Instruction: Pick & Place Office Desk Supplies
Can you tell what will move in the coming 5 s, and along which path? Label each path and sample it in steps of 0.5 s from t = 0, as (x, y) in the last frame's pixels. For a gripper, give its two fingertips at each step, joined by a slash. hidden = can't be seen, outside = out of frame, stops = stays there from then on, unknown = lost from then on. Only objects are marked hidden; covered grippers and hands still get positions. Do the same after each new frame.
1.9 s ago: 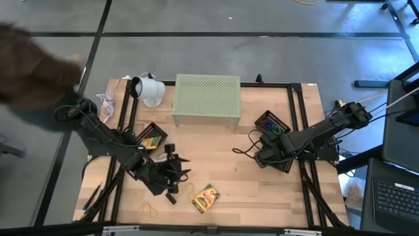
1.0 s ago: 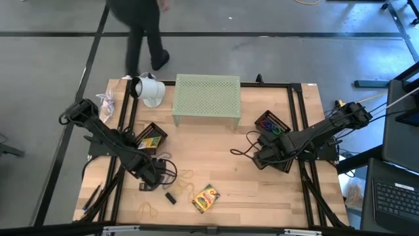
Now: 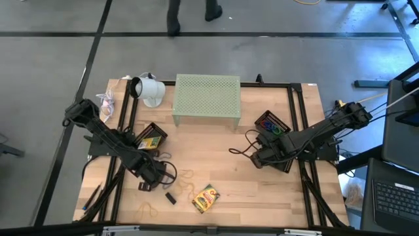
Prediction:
blue carabiner clip: hidden hidden hidden (189, 165) (201, 187) (206, 179) (208, 178) (211, 176) (211, 175) hidden hidden
robot's left gripper: (157, 170)/(156, 175) (156, 171)/(156, 173) (170, 175)/(170, 175) (193, 169)/(193, 169) (201, 189)/(201, 189) (206, 183)/(206, 183) (211, 175)/(211, 176) (211, 176)/(211, 176) (207, 167)/(206, 175) (193, 153)/(194, 162) (185, 150)/(187, 159)
robot's right gripper: (261, 152)/(267, 147) (259, 152)/(266, 147) (254, 151)/(260, 146) (224, 158)/(226, 149) (211, 175)/(209, 164) (209, 184)/(206, 173) (210, 185)/(207, 175) (209, 180)/(209, 179) (210, 172)/(210, 172) (245, 161)/(245, 161) (270, 154)/(270, 154)

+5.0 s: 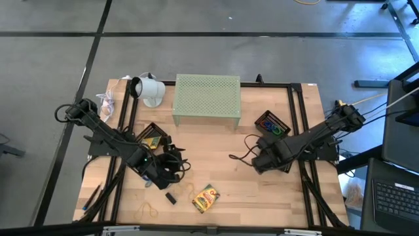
robot's left gripper: (185, 150)/(187, 159) (184, 154)/(185, 163) (173, 167)/(173, 177) (169, 168)/(168, 178) (170, 172)/(169, 179) (172, 177)/(172, 177) (176, 175)/(176, 176) (174, 175)/(172, 180) (175, 176)/(174, 179) (175, 175)/(175, 175) (184, 158)/(184, 158)
robot's right gripper: (270, 154)/(270, 154) (273, 154)/(278, 150) (264, 152)/(272, 147) (259, 151)/(267, 146) (256, 150)/(263, 145) (254, 149)/(262, 144) (240, 151)/(247, 144) (239, 151)/(245, 145) (238, 151)/(245, 145) (238, 151)/(244, 145) (228, 150)/(234, 143)

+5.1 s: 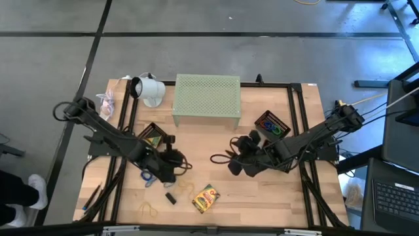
blue carabiner clip: (169, 182) (169, 182) hidden hidden hidden hidden (191, 155) (197, 156) (199, 156) (200, 156) (203, 155)
robot's left gripper: (184, 157)/(184, 157) (178, 174)/(177, 178) (176, 176)/(173, 182) (177, 175)/(175, 179) (180, 176)/(180, 177) (178, 166)/(178, 166) (191, 147)/(191, 147) (199, 147)/(199, 148) stops
robot's right gripper: (226, 151)/(232, 143) (221, 156)/(225, 147) (221, 158)/(225, 149) (221, 157)/(225, 149) (221, 157)/(225, 149) (220, 158)/(224, 149) (205, 164)/(208, 155) (197, 164)/(200, 154) (194, 167)/(195, 156) (194, 167)/(195, 157) (194, 162)/(194, 161)

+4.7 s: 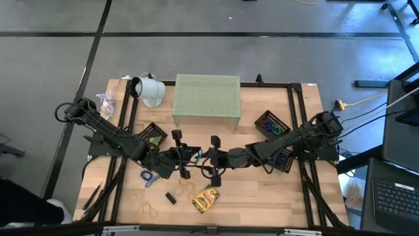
blue carabiner clip: (199, 156) (206, 153) (213, 151) hidden hidden hidden hidden hidden hidden hidden hidden
robot's left gripper: (201, 147)/(201, 148) (201, 147)/(201, 148) (198, 142)/(200, 150) (177, 152)/(178, 160) (165, 154)/(167, 162) (158, 156)/(160, 163) (155, 173)/(156, 181) (156, 172)/(156, 179) (159, 173)/(159, 173) (172, 170)/(172, 170) (190, 160)/(190, 160)
robot's right gripper: (194, 166)/(195, 158) (194, 162)/(194, 161) (203, 157)/(203, 157) (242, 152)/(242, 152) (263, 157)/(263, 157) (267, 159)/(271, 156) (265, 161)/(272, 155) (261, 159)/(268, 154) (256, 157)/(263, 152) (230, 160)/(235, 153) (212, 156)/(215, 147)

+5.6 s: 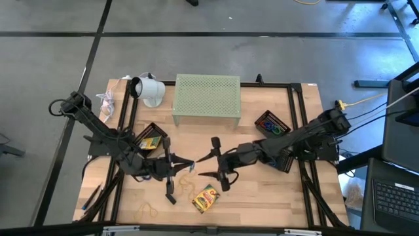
blue carabiner clip: (192, 167) (197, 166) (200, 165) (204, 164) hidden hidden hidden hidden hidden hidden hidden
robot's left gripper: (194, 162)/(194, 162) (200, 161)/(200, 161) (202, 161)/(202, 161) (199, 163)/(199, 168) (195, 151)/(196, 160) (193, 156)/(194, 165) (193, 152)/(195, 161) (184, 152)/(185, 160) (171, 152)/(172, 160) (167, 148)/(168, 156) (170, 149)/(168, 157)
robot's right gripper: (197, 174)/(195, 162) (196, 174)/(193, 163) (195, 170)/(194, 167) (196, 169)/(196, 169) (233, 153)/(233, 153) (267, 151)/(267, 151) (270, 158)/(273, 156) (266, 162)/(273, 156) (236, 153)/(241, 148) (229, 146)/(234, 141) (229, 146)/(234, 140)

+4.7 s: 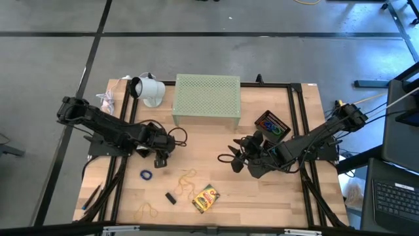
blue carabiner clip: hidden hidden hidden hidden (201, 158) (207, 162) (206, 165) (206, 165) (208, 163) stops
robot's left gripper: (168, 148)/(168, 156) (171, 151)/(168, 158) (169, 153)/(168, 157) (176, 153)/(176, 153) (209, 152)/(209, 152) (210, 164)/(210, 164) (208, 170)/(208, 170) (209, 169)/(209, 169) (210, 167)/(210, 167) (212, 163)/(212, 164) (211, 164)/(211, 165)
robot's right gripper: (229, 146)/(234, 140) (229, 146)/(234, 140) (229, 146)/(234, 140) (228, 146)/(233, 141) (224, 147)/(229, 141) (209, 175)/(209, 165) (206, 175)/(206, 165) (206, 176)/(205, 162) (204, 173)/(204, 158) (204, 172)/(204, 163) (204, 168)/(204, 167)

